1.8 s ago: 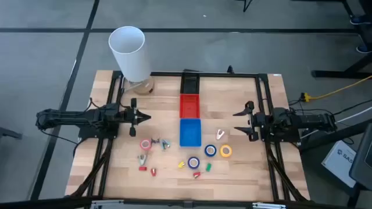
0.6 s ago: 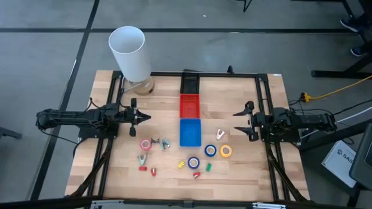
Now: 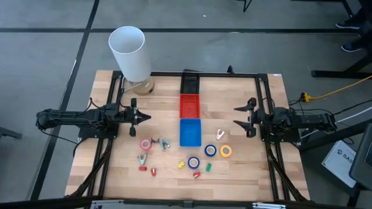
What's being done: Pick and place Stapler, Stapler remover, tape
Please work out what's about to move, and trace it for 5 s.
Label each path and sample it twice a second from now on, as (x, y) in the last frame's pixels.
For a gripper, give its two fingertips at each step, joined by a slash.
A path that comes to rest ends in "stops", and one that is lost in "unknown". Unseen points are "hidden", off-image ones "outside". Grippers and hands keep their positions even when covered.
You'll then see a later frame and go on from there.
robot's right gripper: (234, 121)/(234, 109) (234, 122)/(234, 111) (226, 120)/(227, 109) (214, 128)/(213, 116) (212, 148)/(209, 137) (215, 162)/(210, 151) (214, 160)/(210, 150) (213, 155)/(212, 153) (209, 156)/(208, 154) (210, 154)/(210, 152) (208, 151)/(207, 149)

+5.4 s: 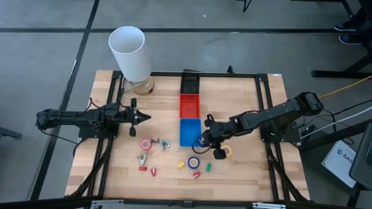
blue tape roll: (204, 139) (198, 128) (195, 126) hidden hidden hidden (190, 128) stops
robot's right gripper: (202, 146)/(202, 144) (197, 134)/(196, 132) (189, 132)/(189, 130) (190, 135)/(190, 133) (190, 131)/(190, 129) (190, 132)/(190, 127) (190, 132)/(190, 127) (191, 136)/(191, 130) (195, 152)/(192, 146) (201, 167)/(196, 162) (199, 171)/(194, 166)

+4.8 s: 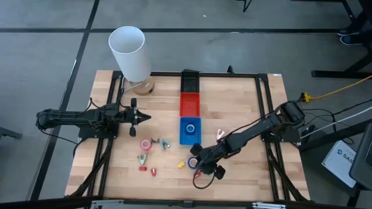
blue tape roll: (194, 163) (194, 163) (194, 162) (194, 161) (190, 148) (189, 135) stops
robot's right gripper: (199, 170)/(195, 166) (199, 170)/(195, 165) (197, 166)/(195, 164) (196, 165)/(195, 164) (192, 152)/(191, 150) (189, 140)/(189, 139) (189, 142)/(189, 141) (190, 139)/(189, 137) (190, 139)/(189, 136) (186, 143)/(185, 139) (193, 147)/(192, 142)

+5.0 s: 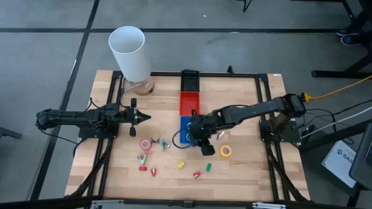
yellow tape roll: (226, 151) (226, 151) hidden hidden hidden hidden hidden hidden (214, 142) (206, 132) (200, 124)
robot's right gripper: (193, 147)/(192, 142) (209, 155)/(207, 150) (225, 158)/(224, 153) (227, 156)/(227, 151) (225, 156)/(225, 152) (225, 155)/(225, 154) (223, 157)/(223, 156) (220, 155)/(220, 154) (215, 149)/(214, 148) (205, 137)/(205, 135) (200, 128)/(200, 127)

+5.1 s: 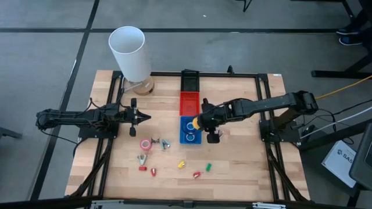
yellow tape roll: (199, 122) (194, 122) (191, 125) hidden hidden hidden hidden hidden hidden hidden hidden
robot's right gripper: (199, 128)/(199, 127) (195, 128)/(195, 126) (191, 129)/(191, 128) (193, 131)/(193, 130) (193, 128)/(192, 127) (192, 130)/(191, 128) (192, 130)/(191, 128) (192, 131)/(191, 129) (193, 130)/(191, 125) (193, 127)/(192, 125) (193, 127)/(193, 126)

